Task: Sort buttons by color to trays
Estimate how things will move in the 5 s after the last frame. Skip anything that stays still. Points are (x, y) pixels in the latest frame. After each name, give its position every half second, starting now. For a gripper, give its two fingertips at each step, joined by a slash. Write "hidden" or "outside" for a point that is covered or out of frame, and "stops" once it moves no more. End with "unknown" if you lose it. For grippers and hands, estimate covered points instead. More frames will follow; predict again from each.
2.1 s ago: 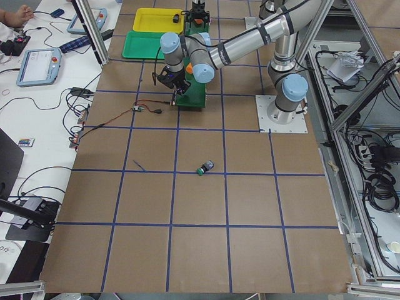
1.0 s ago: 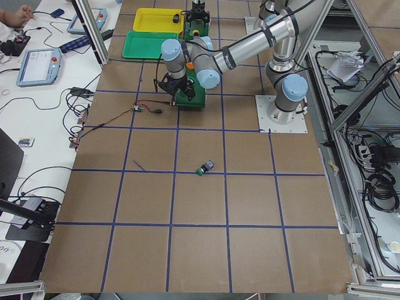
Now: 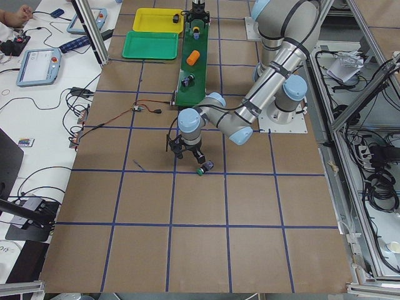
green-capped push button: (205, 167) (205, 167) (205, 167) (205, 167) (196, 146) (184, 116) (183, 103) (185, 94) (185, 91) (186, 89) (186, 86)
dark push button with green cap: (188, 80) (188, 78) (188, 75) (189, 73) hidden hidden hidden hidden hidden (190, 60) (190, 58)
yellow-capped push button: (196, 32) (196, 31) (196, 29) (197, 27) (191, 22) (184, 15) (177, 19) (171, 25) stops
orange cylinder: (193, 58) (193, 56) (194, 54) (194, 52) (194, 50) (194, 47) (195, 45) (195, 43) hidden hidden hidden
robot's left gripper: (200, 161)/(191, 148) (206, 171)/(197, 157) (211, 175)/(203, 162) (209, 171)/(205, 165) (198, 156)/(195, 150) (187, 119)/(182, 115) (187, 96)/(181, 93) (188, 95)/(183, 92) (192, 92)/(181, 88) (195, 86)/(184, 77) (199, 68)/(193, 56)
robot's right gripper: (204, 29)/(191, 29) (204, 29)/(191, 29) (204, 29)/(191, 29) (202, 30)/(193, 30) (198, 29)/(192, 29) (188, 20)/(182, 19) (177, 20)/(172, 19) (178, 20)/(170, 19) (187, 15)/(174, 14) (202, 20)/(189, 20) (205, 22)/(192, 22)

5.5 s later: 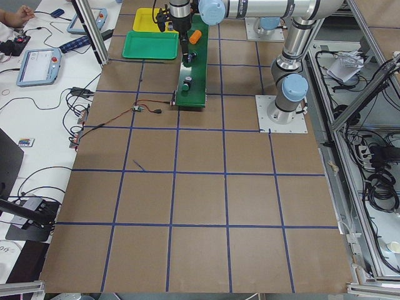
green-capped push button: (187, 84) (187, 81) (187, 79) (188, 76) (188, 74) (188, 72) (188, 70) (188, 68) (188, 66) (189, 64) (189, 62)
dark push button with green cap: (190, 56) (191, 55) (191, 52) (191, 50) (191, 48) (192, 46) (192, 45) (192, 43) (192, 41) (192, 40) (193, 38)
orange cylinder: (195, 37) (196, 35) (196, 33) (196, 31) (196, 30) (196, 28) (196, 26) (197, 25) (197, 24) stops

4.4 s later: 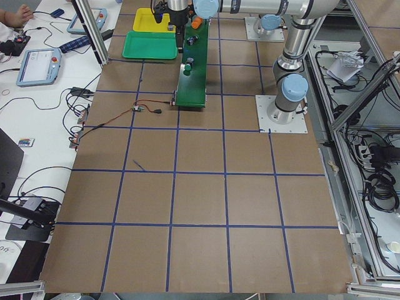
green-capped push button: (189, 64) (189, 62) (189, 60) (189, 58) (189, 56) (190, 54) (190, 53) (190, 50) (190, 49) (191, 47) (191, 45)
dark push button with green cap: (192, 40) (192, 38) (193, 37) (193, 35) (193, 33) (193, 31) (193, 30) (194, 28) (195, 28) (191, 27) (182, 26)
orange cylinder: (197, 22) (197, 21) (198, 19) (198, 18) (198, 17) (198, 15) (198, 14) hidden hidden hidden hidden

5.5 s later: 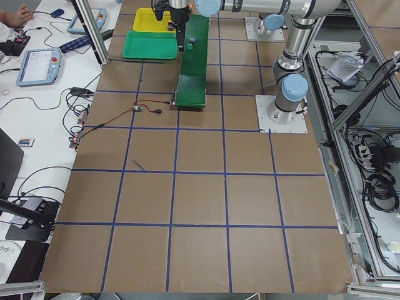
green-capped push button: (191, 44) (191, 42) (191, 40) (191, 38) (192, 36) (192, 35) (192, 33) (192, 31) (192, 30) (192, 28) (192, 24)
dark push button with green cap: (173, 26) (169, 32) (165, 39) (164, 42) stops
robot's right gripper: (183, 25)/(177, 24) (175, 33)/(169, 33) (178, 32)/(165, 31) (186, 29)/(172, 28) (198, 27)/(185, 25) (202, 28)/(189, 26) (203, 28)/(190, 27) (203, 28)/(190, 27) (202, 28)/(190, 26) stops

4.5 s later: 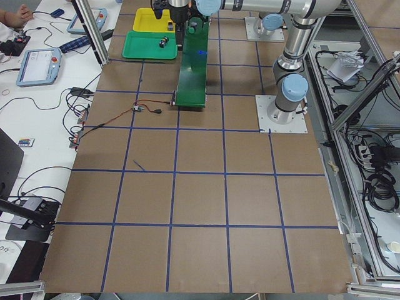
green-capped push button: (193, 28) (192, 23) (191, 19) (177, 25) (171, 33) (171, 42) (170, 51) stops
robot's right gripper: (202, 28)/(190, 27) (199, 29)/(192, 28) (194, 25)/(188, 25) (180, 28)/(174, 27) (173, 41)/(167, 40) (175, 41)/(165, 40) (180, 29)/(166, 28) (195, 9)/(180, 8) outside outside outside

